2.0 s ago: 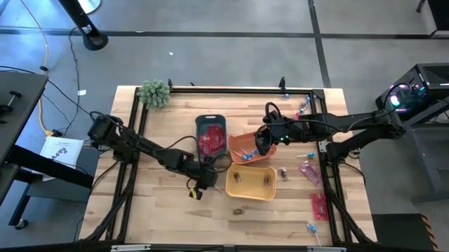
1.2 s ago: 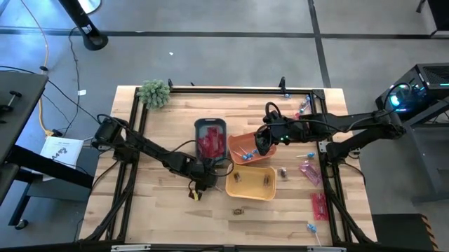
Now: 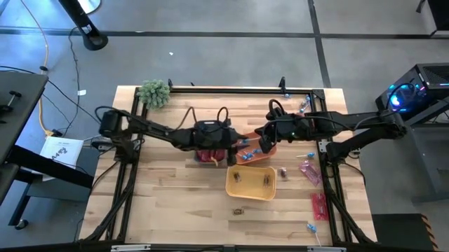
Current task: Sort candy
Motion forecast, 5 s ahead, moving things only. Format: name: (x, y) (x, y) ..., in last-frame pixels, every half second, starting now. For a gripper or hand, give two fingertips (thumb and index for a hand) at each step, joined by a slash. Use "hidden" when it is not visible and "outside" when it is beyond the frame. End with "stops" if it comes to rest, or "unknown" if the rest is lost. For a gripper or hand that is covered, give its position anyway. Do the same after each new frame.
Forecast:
blue lollipop: (287, 95) (287, 95) (287, 95) (287, 95) (287, 95) (287, 95) (287, 95) (286, 96) (283, 97) (278, 99) (268, 115)
robot's left gripper: (248, 140)/(249, 146) (250, 142)/(250, 154) (249, 136)/(251, 147) (250, 138)/(251, 150) (229, 131)/(231, 142) (208, 125)/(212, 135) (197, 132)/(203, 139) (181, 137)/(188, 145) (181, 136)/(188, 144) (180, 126)/(187, 133) (182, 113)/(189, 118)
robot's right gripper: (255, 131)/(255, 131) (256, 127)/(256, 127) (249, 138)/(249, 138) (252, 137)/(252, 137) (264, 123)/(264, 123) (288, 91)/(289, 91) (285, 90)/(294, 91) (283, 94)/(291, 95) (282, 97)/(284, 98) (277, 93)/(278, 93) (254, 123)/(254, 123)

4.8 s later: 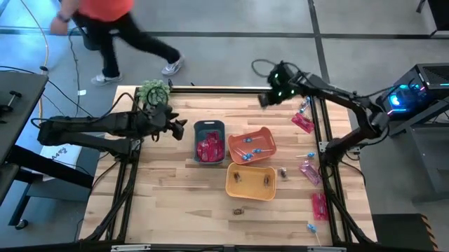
blue lollipop: (276, 100) (257, 138) (250, 150) (247, 152) stops
blue lollipop: (302, 107) (302, 107) (302, 107) (302, 107) (302, 107) (302, 107) (303, 108) (303, 110) (301, 112) (295, 116) (275, 131)
robot's left gripper: (178, 115)/(186, 121) (185, 113)/(192, 119) (187, 117)/(193, 123) (186, 114)/(192, 120) (186, 113)/(192, 120) (186, 114)/(192, 120) (187, 116)/(193, 123) (186, 114)/(192, 121) (186, 114)/(192, 121) (186, 106)/(192, 114) (186, 93)/(192, 100)
robot's right gripper: (262, 103)/(262, 103) (253, 129)/(254, 129) (259, 126)/(265, 121) (292, 110)/(300, 111) (298, 106)/(305, 109) (303, 109)/(308, 114) (304, 109)/(309, 114) (301, 112)/(306, 117) (304, 116)/(305, 117) (292, 111)/(293, 112) (257, 136)/(259, 135)

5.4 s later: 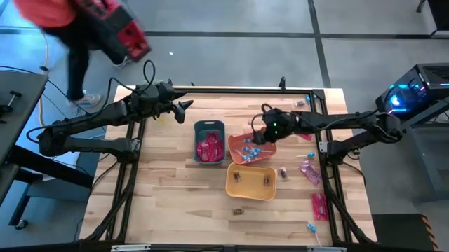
small brown wrapped candy: (300, 104) (300, 104) (300, 104) (299, 104) (298, 104) (298, 104) (297, 105) (297, 105) (297, 105) (284, 104) (281, 104)
hand on the right: outside outside (292, 244)/(305, 240) (286, 231)/(303, 227) (287, 228)/(305, 224) (291, 228)/(307, 225) (294, 228)/(310, 226) (294, 233)/(312, 231) (296, 240)/(316, 239) (296, 242)/(315, 241) (297, 235)/(315, 235)
robot's left gripper: (186, 94)/(193, 101) (186, 94)/(193, 101) (187, 94)/(193, 102) (171, 90)/(177, 98) (160, 94)/(166, 101) (156, 94)/(163, 101) (154, 95)/(161, 103) (153, 102)/(160, 110) (152, 106)/(158, 113) (149, 103)/(155, 110) (149, 102)/(155, 110)
robot's right gripper: (252, 141)/(259, 140) (289, 94)/(298, 97) (302, 96)/(304, 98) (306, 92)/(306, 92) (307, 101)/(307, 101) (300, 103)/(300, 103) (310, 93)/(310, 93) (312, 101)/(312, 101) (308, 104)/(308, 104) (299, 101)/(299, 101) (311, 93)/(311, 93)

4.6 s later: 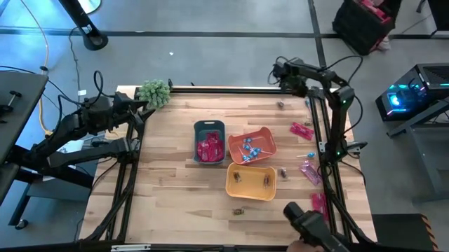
blue lollipop: (309, 105) (309, 105) (308, 108) (307, 114) (307, 114) (307, 114) (307, 114) (307, 114) (307, 114) (307, 114) (299, 115)
robot's right gripper: (304, 98)/(304, 98) (311, 95)/(311, 95) (308, 101)/(308, 101) (299, 104)/(299, 104) (306, 99)/(306, 99) (289, 94)/(289, 94) (286, 102)/(286, 102) (304, 113)/(304, 113) (304, 107)/(310, 108) (303, 113)/(310, 115) (303, 114)/(305, 115)

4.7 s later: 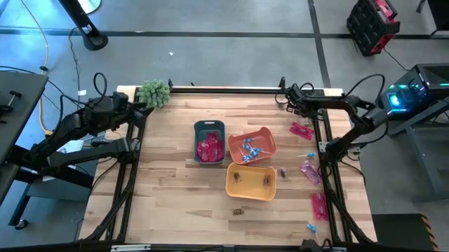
coral red tray: (252, 146) (252, 146) (252, 146) (252, 146) (252, 146) (252, 146) (252, 146) (267, 154) (259, 153) (252, 151) (249, 150)
blue lollipop: (253, 139) (253, 139) (253, 139) (253, 139) (253, 139) (253, 139) (253, 139) (268, 150) (264, 150) (257, 148) (253, 144)
blue lollipop: (248, 150) (248, 150) (248, 150) (248, 150) (248, 150) (248, 150) (248, 150) (267, 155) (262, 155) (255, 152) (252, 149)
blue lollipop: (258, 150) (258, 150) (258, 150) (258, 150) (258, 150) (258, 150) (258, 150) (269, 155) (265, 155) (259, 153) (256, 150)
blue lollipop: (307, 114) (294, 115) (281, 116) (265, 136) (254, 150) (252, 151) (252, 151) (267, 157) (261, 157) (255, 154) (253, 151)
blue lollipop: (307, 155) (307, 155) (307, 155) (307, 155) (307, 155) (307, 155) (307, 155) (307, 154) (306, 153) (297, 147) (276, 142)
robot's left gripper: (147, 104)/(154, 108) (147, 104)/(154, 108) (146, 102)/(154, 106) (145, 98)/(152, 101) (149, 96)/(157, 99) (161, 103)/(169, 105) (170, 108)/(176, 114) (170, 108)/(175, 113) (171, 101)/(176, 107) stops
robot's right gripper: (303, 113)/(310, 115) (298, 115)/(298, 115) (267, 105)/(267, 105) (255, 140)/(256, 139) (272, 147)/(278, 143) (302, 153)/(308, 148) (308, 157)/(311, 151) (312, 158)/(313, 152) (310, 155)/(310, 153) (305, 149)/(305, 147) (289, 147)/(290, 145)

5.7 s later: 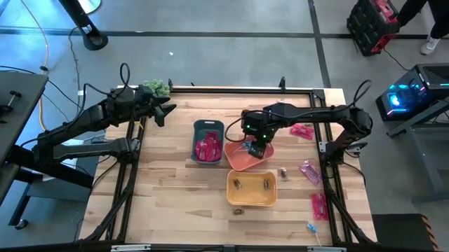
blue lollipop: (253, 144) (241, 157) stops
blue lollipop: (314, 232) (314, 232) (314, 232) (314, 232) (313, 230) (306, 214) (280, 155) (254, 149) (252, 151) (251, 153) (249, 155)
robot's left gripper: (170, 99)/(176, 105) (169, 99)/(175, 105) (172, 99)/(178, 105) (173, 100)/(179, 106) (173, 100)/(179, 106) (174, 98)/(180, 105) (177, 91)/(182, 97) (182, 90)/(182, 96) (195, 99)/(197, 104) (204, 97)/(206, 102) (187, 84)/(189, 90)
robot's right gripper: (255, 149)/(258, 143) (281, 169)/(287, 160) (297, 227)/(305, 220) (308, 232)/(316, 225) (313, 237)/(318, 232) (305, 224)/(305, 224) (268, 166)/(268, 166) (255, 153)/(257, 152) (271, 165)/(276, 162) (284, 173)/(292, 169) (282, 174)/(288, 171)

